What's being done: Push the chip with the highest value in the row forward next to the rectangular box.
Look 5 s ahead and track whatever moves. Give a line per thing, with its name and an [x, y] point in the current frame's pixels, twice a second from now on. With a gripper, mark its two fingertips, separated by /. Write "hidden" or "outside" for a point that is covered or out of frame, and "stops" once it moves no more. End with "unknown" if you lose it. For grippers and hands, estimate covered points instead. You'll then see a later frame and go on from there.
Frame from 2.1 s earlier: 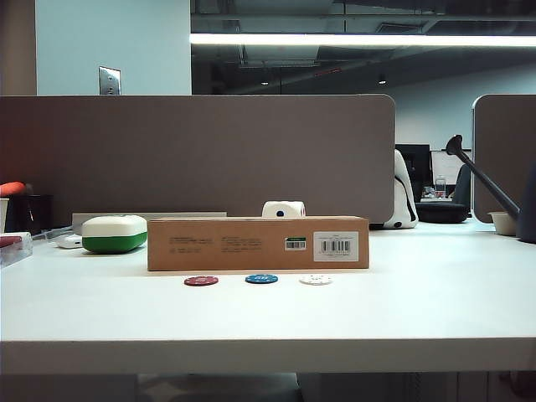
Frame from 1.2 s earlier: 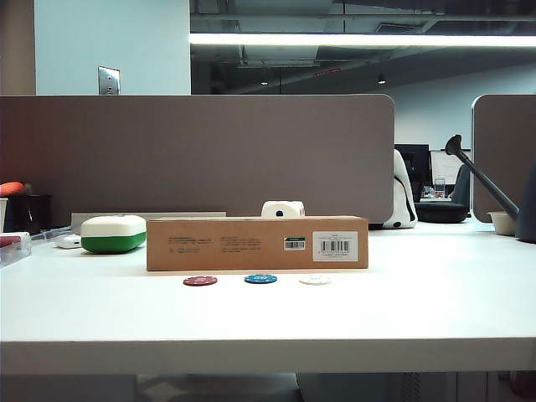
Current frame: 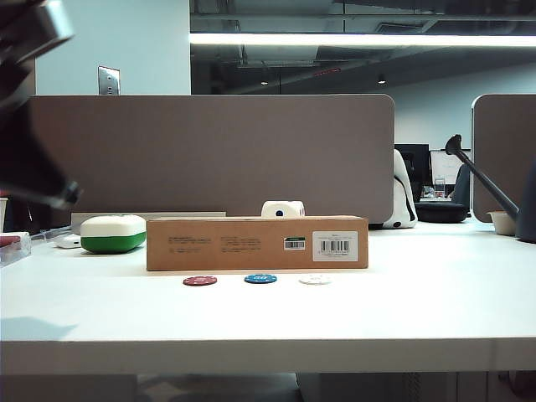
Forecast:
robot's left gripper: [72, 204]/[72, 204] [125, 181]/[125, 181] [119, 193]/[119, 193] stops
robot's right gripper: outside outside outside [328, 157]/[328, 157] [248, 270]/[248, 270] [255, 267]/[255, 267] [247, 274]/[247, 274] [253, 289]/[253, 289] [250, 285]/[250, 285] [254, 286]/[254, 286] [263, 282]/[263, 282]

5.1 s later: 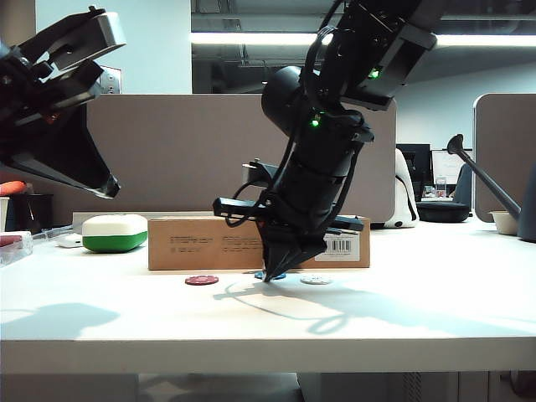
robot's left gripper: [118, 193]/[118, 193] [118, 193]/[118, 193] [118, 193]/[118, 193] [118, 193]/[118, 193] [118, 193]/[118, 193] [118, 193]/[118, 193] [118, 193]/[118, 193] [118, 189]/[118, 189] [109, 135]/[109, 135] [84, 74]/[84, 74] [18, 49]/[18, 49]
robot's right gripper: [267, 281]/[267, 281] [279, 278]/[279, 278] [277, 275]/[277, 275] [279, 274]/[279, 274] [278, 276]/[278, 276] [276, 275]/[276, 275] [269, 237]/[269, 237] [272, 212]/[272, 212] [262, 139]/[262, 139] [359, 46]/[359, 46] [487, 29]/[487, 29]

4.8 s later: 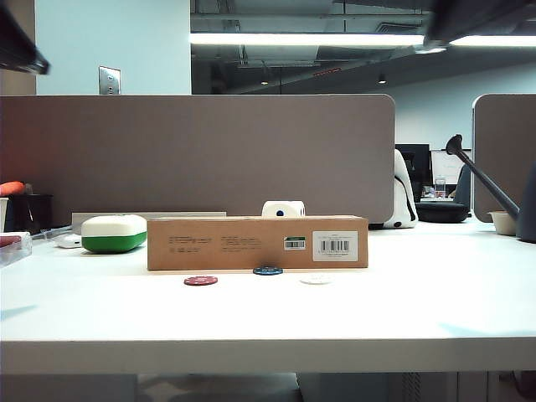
robot's left gripper: [47, 68]/[47, 68] outside outside outside outside stops
robot's right gripper: [430, 41]/[430, 41] [474, 34]/[474, 34] [460, 33]/[460, 33] [460, 34]/[460, 34] [460, 35]/[460, 35] [460, 35]/[460, 35] [460, 35]/[460, 35] [460, 35]/[460, 35] [460, 35]/[460, 35] outside outside

